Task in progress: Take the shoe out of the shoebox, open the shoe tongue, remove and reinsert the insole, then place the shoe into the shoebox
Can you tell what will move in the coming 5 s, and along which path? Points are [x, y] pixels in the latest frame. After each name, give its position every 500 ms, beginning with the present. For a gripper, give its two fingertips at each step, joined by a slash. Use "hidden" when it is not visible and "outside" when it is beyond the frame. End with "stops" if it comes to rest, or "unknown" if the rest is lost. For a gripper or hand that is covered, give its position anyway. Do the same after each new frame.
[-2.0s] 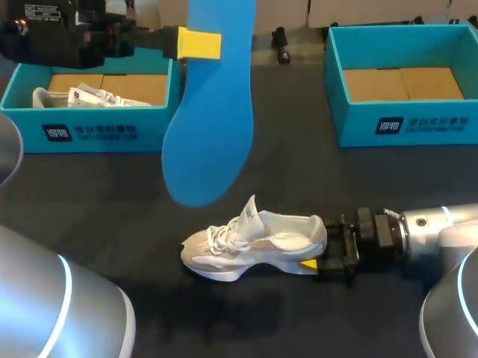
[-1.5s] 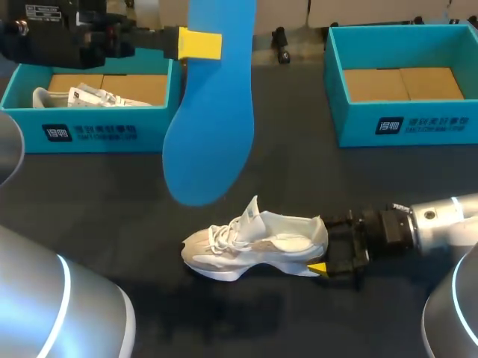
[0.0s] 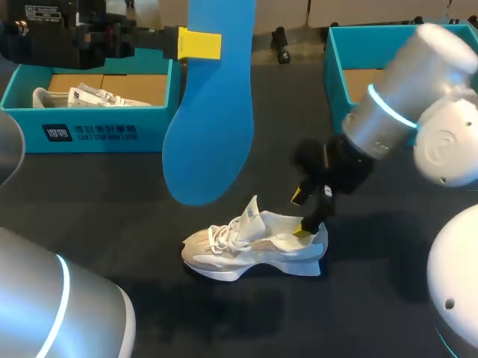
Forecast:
white sneaker: [256, 245] [256, 245] [256, 245] [256, 245] [256, 245] [256, 245] [256, 245] [253, 241] [250, 234] stops
robot's right gripper: [297, 236]/[296, 206] [296, 252]/[295, 219] [299, 257]/[298, 222] [301, 245]/[300, 209] [290, 234]/[289, 200] [282, 241]/[281, 209] [283, 235]/[283, 225] [282, 229]/[283, 227] [281, 230]/[282, 229] [280, 236]/[281, 235] [276, 247]/[277, 247]

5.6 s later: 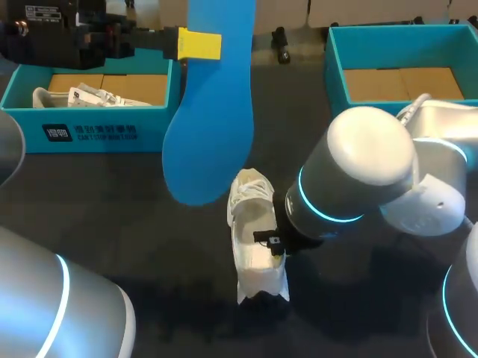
black and blue insole: [214, 94] [214, 94] [214, 94] [214, 94] [214, 94] [214, 94] [214, 94] [214, 94] [217, 87] [222, 78] [227, 69]
robot's left gripper: [221, 47]/[221, 47] [221, 47]/[221, 47] [221, 47]/[221, 47] [221, 47]/[221, 47] [221, 47]/[221, 47] [221, 47]/[221, 47] [221, 47]/[221, 47] [221, 47]/[221, 47] [221, 47]/[221, 47] [223, 44]/[222, 45] [230, 57]/[230, 59]
robot's right gripper: [277, 255]/[279, 255] [280, 255]/[282, 255] [279, 258]/[290, 258] [265, 247]/[302, 250] [275, 226]/[312, 231] [290, 194]/[319, 208] [313, 185]/[335, 202] [317, 160]/[333, 182] [317, 140]/[325, 164] stops

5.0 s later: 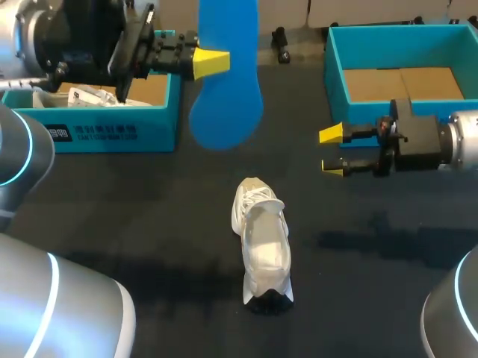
black and blue insole: [227, 69] [226, 88] [228, 108] [235, 125] [240, 142] [250, 148] [260, 150] [269, 153] [275, 155] stops
robot's left gripper: [230, 57]/[230, 59] [222, 77]/[221, 81] [228, 113]/[227, 116] [236, 138]/[236, 140] [242, 161]/[242, 162] [257, 169]/[257, 170] [263, 172]/[263, 173] [277, 178]/[276, 179] [279, 173]/[279, 174] stops
robot's right gripper: [320, 140]/[322, 165] [320, 140]/[322, 165] [320, 140]/[323, 165] [320, 140]/[322, 165] [320, 140]/[322, 165] [320, 140]/[322, 165] [320, 140]/[322, 165] [320, 140]/[323, 165] [320, 140]/[323, 165] [315, 132]/[320, 161] [292, 142]/[298, 161]

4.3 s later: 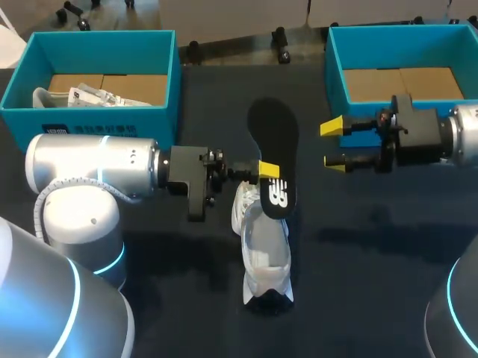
black and blue insole: [275, 155] [274, 156] [274, 156] [274, 156] [274, 155] [274, 155] [275, 157] [276, 164] [273, 166] [270, 169] [269, 170]
robot's left gripper: [279, 173]/[278, 174] [278, 173]/[278, 174] [278, 173]/[278, 174] [278, 173]/[278, 174] [278, 173]/[278, 174] [278, 173]/[278, 174] [271, 163]/[268, 171] [238, 145]/[222, 162] [231, 141]/[211, 155] [237, 115]/[207, 133] [261, 100]/[223, 117]
robot's right gripper: [321, 133]/[324, 161] [300, 138]/[306, 162] [286, 146]/[290, 160] [279, 143]/[283, 155] [275, 145]/[277, 152] [277, 148]/[278, 150] [278, 153]/[278, 154] [278, 164]/[278, 165] [275, 163]/[276, 164] [271, 166]/[272, 168] [271, 167]/[271, 168]

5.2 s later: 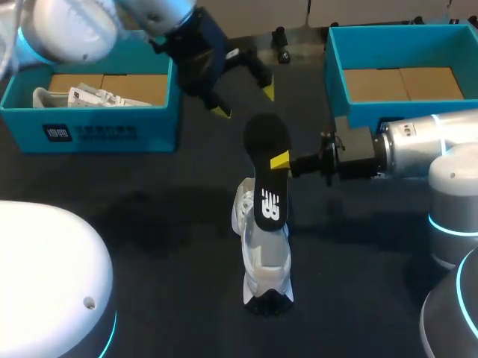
robot's left gripper: [271, 97]/[232, 113] [286, 99]/[242, 110] [286, 102]/[240, 108] [278, 91]/[234, 105] [250, 104]/[214, 125] [237, 108]/[217, 136] [233, 122]/[221, 153] [235, 135]/[230, 169] [243, 141]/[242, 175] [252, 134]/[255, 167] [261, 143]/[261, 156]

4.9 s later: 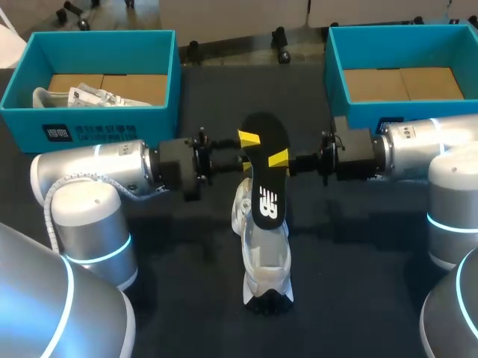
black and blue insole: [267, 169] [267, 169] [267, 169] [267, 169] [252, 177] [233, 184] [229, 200] [217, 210] [205, 222] [190, 236] [175, 247]
robot's left gripper: [259, 140]/[260, 156] [267, 145]/[267, 153] [270, 149]/[270, 153] [271, 149]/[271, 152] [258, 158]/[258, 161] [240, 164]/[240, 166] [240, 181]/[239, 184] [225, 191]/[224, 194] [224, 204]/[223, 207] [210, 217]/[209, 220] [210, 226]/[208, 229]
robot's right gripper: [269, 165]/[269, 166] [269, 164]/[269, 165] [269, 164]/[269, 165] [270, 165]/[270, 169] [285, 168]/[291, 185] [300, 170]/[308, 186] [319, 180]/[329, 190] [339, 196]/[352, 192] [342, 217]/[351, 202] [350, 247]/[347, 212] [348, 253]/[344, 215]

